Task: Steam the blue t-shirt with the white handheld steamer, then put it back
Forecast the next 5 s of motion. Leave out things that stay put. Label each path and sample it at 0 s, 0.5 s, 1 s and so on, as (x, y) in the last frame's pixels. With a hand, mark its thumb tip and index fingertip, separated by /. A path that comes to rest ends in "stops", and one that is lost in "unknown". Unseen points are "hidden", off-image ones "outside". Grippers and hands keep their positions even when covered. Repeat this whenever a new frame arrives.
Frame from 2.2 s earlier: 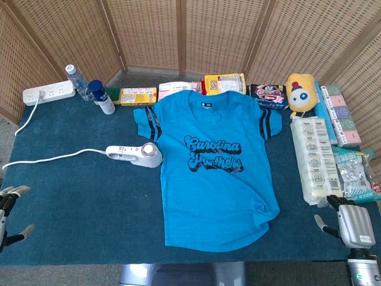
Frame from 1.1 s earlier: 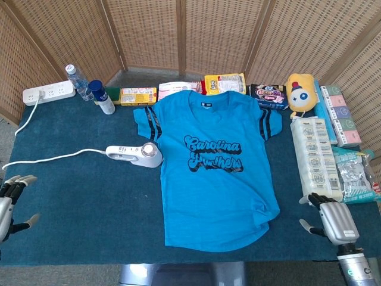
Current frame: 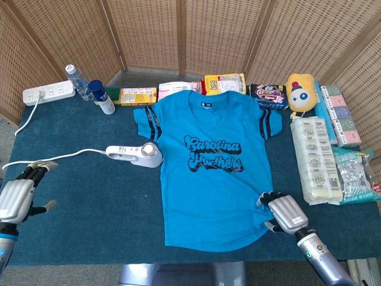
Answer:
left hand: (56, 201)/(58, 165) (55, 200)/(57, 164) (53, 199)/(56, 163) (55, 195)/(59, 159) (76, 180)/(81, 145) (99, 167)/(106, 133) (115, 162)/(125, 131) (124, 158)/(135, 127) (130, 156)/(141, 130) (132, 158)/(141, 143) (131, 161)/(138, 148)
right hand: (266, 223)/(257, 204) (265, 224)/(257, 209) (267, 224)/(261, 214) (269, 223)/(264, 214) (270, 223)/(266, 213) (273, 222)/(269, 212) (276, 220)/(272, 210) (277, 219)/(274, 209) (278, 217)/(275, 208) (280, 216)/(277, 207) (281, 215)/(278, 206)

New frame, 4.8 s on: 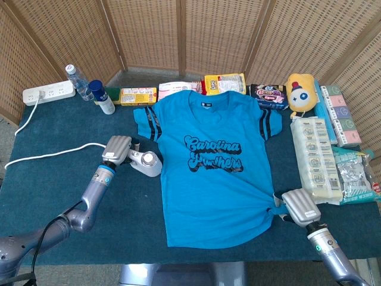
white handheld steamer: (139, 160) (141, 161) (151, 162) (178, 172) (195, 183) (202, 196) (197, 205) (190, 193) (182, 175) (177, 164) (191, 174)
left hand: (131, 160)/(138, 148) (132, 161)/(138, 148) (141, 160)/(149, 148) (170, 169)/(179, 158) (187, 180)/(197, 170) (195, 193)/(205, 183) (189, 201)/(202, 191) (183, 190)/(194, 179) (174, 173)/(183, 162) (170, 164)/(176, 152) (184, 173)/(192, 161)

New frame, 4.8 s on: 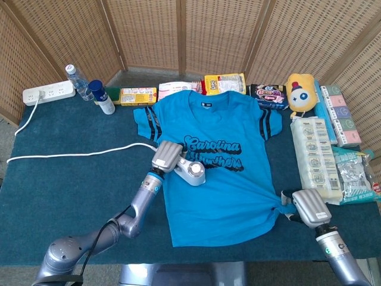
white handheld steamer: (185, 167) (202, 185) (193, 175) (182, 163) (183, 162) (196, 182) (192, 198) (183, 208) (182, 209) (190, 206) (188, 209)
left hand: (177, 166)/(185, 154) (194, 182)/(204, 171) (185, 174)/(195, 162) (174, 163)/(182, 149) (176, 161)/(183, 148) (188, 179)/(198, 168) (184, 194)/(196, 183) (175, 205)/(188, 193) (174, 206)/(187, 194) (183, 203)/(195, 191) (180, 205)/(192, 194)
right hand: (286, 214)/(283, 206) (286, 216)/(284, 207) (279, 222)/(275, 213) (273, 228)/(268, 218) stops

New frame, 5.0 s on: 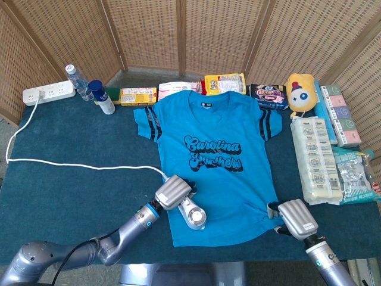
white handheld steamer: (188, 209) (163, 191) (133, 167) (128, 158) (132, 156) stops
left hand: (180, 205)/(192, 194) (154, 188)/(164, 176) (124, 167)/(131, 154) (120, 158)/(126, 145) (124, 156)/(131, 142) (125, 156)/(135, 139) (126, 156)/(136, 126) (126, 156)/(135, 122) (124, 158)/(132, 125) (119, 165)/(125, 130) (94, 182)/(97, 143)
right hand: (275, 228)/(270, 218) (272, 227)/(267, 217) (275, 226)/(270, 216) (278, 224)/(268, 199) (280, 222)/(270, 189) (279, 220)/(271, 185) (280, 220)/(271, 184) (279, 219)/(271, 184) (279, 218)/(271, 184) (281, 218)/(274, 183) (293, 219)/(287, 184)

